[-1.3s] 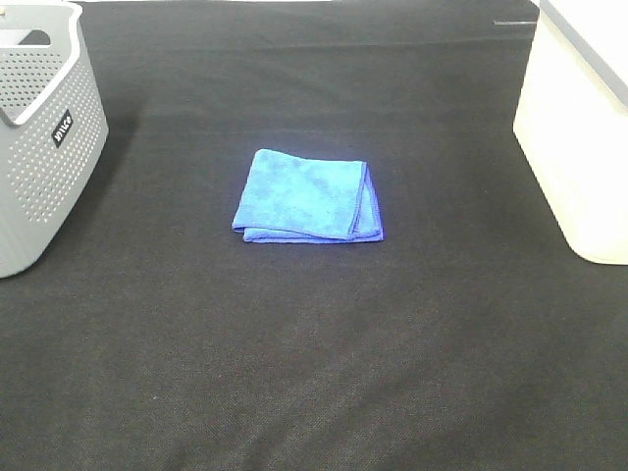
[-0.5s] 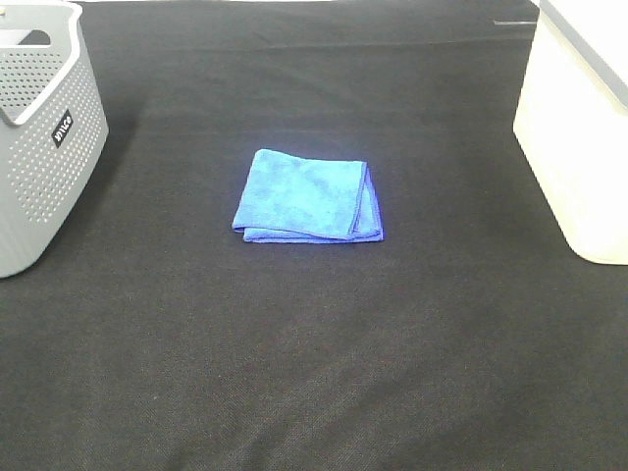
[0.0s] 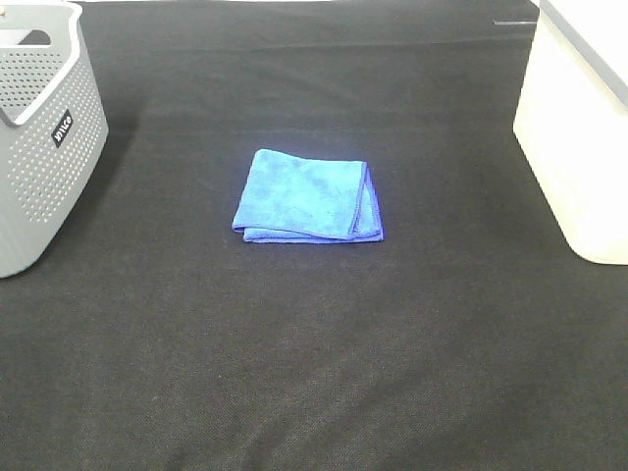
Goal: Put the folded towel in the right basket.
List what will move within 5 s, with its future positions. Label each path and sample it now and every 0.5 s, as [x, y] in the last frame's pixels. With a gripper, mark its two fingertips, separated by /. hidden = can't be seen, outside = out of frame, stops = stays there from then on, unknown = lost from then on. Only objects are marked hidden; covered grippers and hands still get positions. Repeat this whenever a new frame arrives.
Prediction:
black robot gripper: outside outside outside outside outside outside outside outside [347, 121]/[420, 145] [335, 145]/[403, 170] [323, 169]/[386, 194]

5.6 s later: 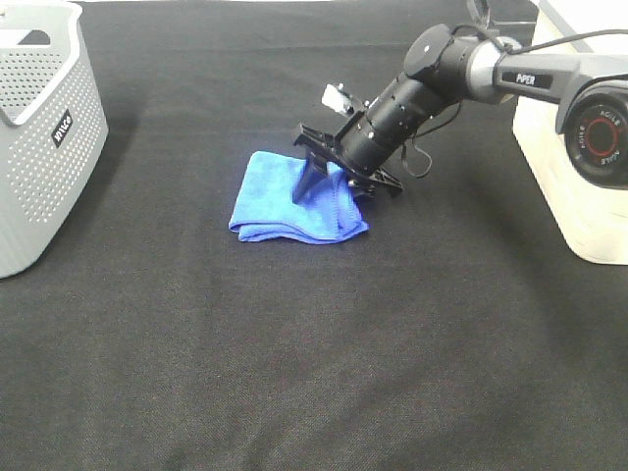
folded blue towel: [296, 199] [295, 197] [335, 131] [523, 14] hidden hidden hidden hidden hidden hidden hidden
black robot gripper: [295, 202]/[343, 212] [309, 208]/[321, 208] [326, 118]/[336, 120] outside outside outside outside outside outside outside outside

